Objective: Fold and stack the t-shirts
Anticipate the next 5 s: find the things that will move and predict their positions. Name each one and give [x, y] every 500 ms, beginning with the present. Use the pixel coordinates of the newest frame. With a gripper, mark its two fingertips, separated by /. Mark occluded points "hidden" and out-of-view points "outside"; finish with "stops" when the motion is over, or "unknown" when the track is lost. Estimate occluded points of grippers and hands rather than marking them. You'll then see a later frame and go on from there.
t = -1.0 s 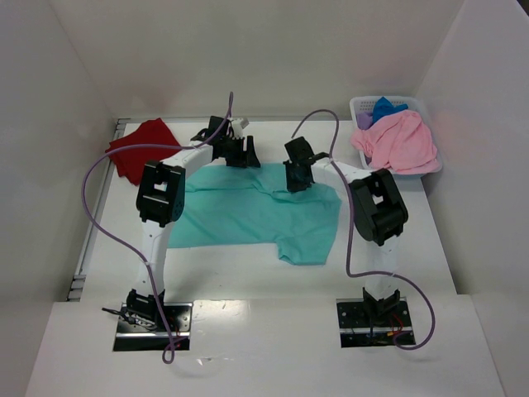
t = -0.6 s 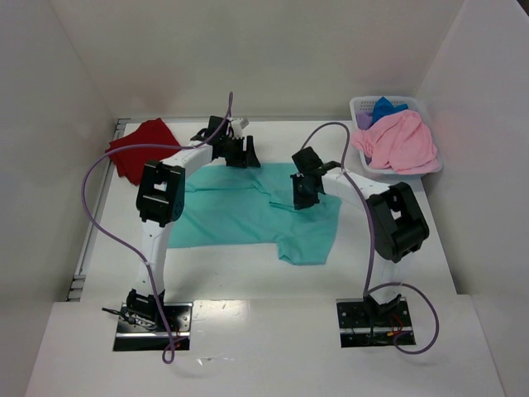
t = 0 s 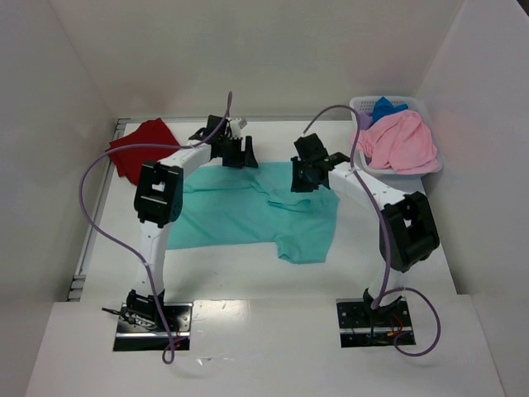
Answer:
teal t-shirt: [254, 209] [254, 209] [254, 209] [254, 209] [256, 207] [260, 207] [262, 207] [262, 207] [265, 204] stops
robot's left gripper: [242, 166]/[257, 166] [206, 153]/[228, 151] [187, 175]/[209, 170] [179, 181]/[200, 175] [181, 175]/[202, 169] [182, 164]/[203, 158] [191, 167]/[195, 166] [190, 161]/[196, 160] [189, 167]/[197, 166] [185, 181]/[195, 178] [179, 193]/[188, 192]
robot's right gripper: [292, 190]/[296, 190] [297, 167]/[297, 167] [298, 168]/[298, 168] [305, 166]/[305, 166] [315, 165]/[315, 165] [324, 168]/[324, 168] [326, 169]/[326, 169] [326, 166]/[326, 166] stops

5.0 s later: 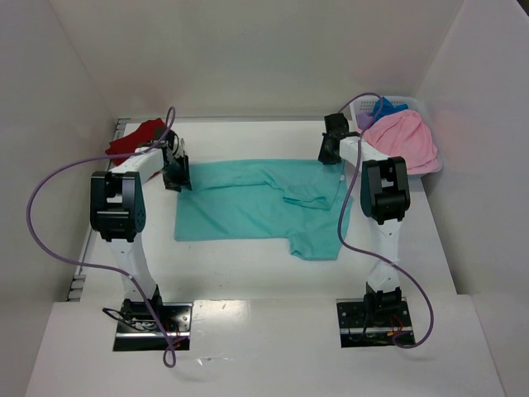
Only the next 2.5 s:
robot's left gripper: [181, 191]/[191, 189] [175, 180]/[188, 178] [182, 182]/[194, 180] [189, 185]/[190, 185] [181, 188]/[195, 185] [183, 184]/[191, 182]

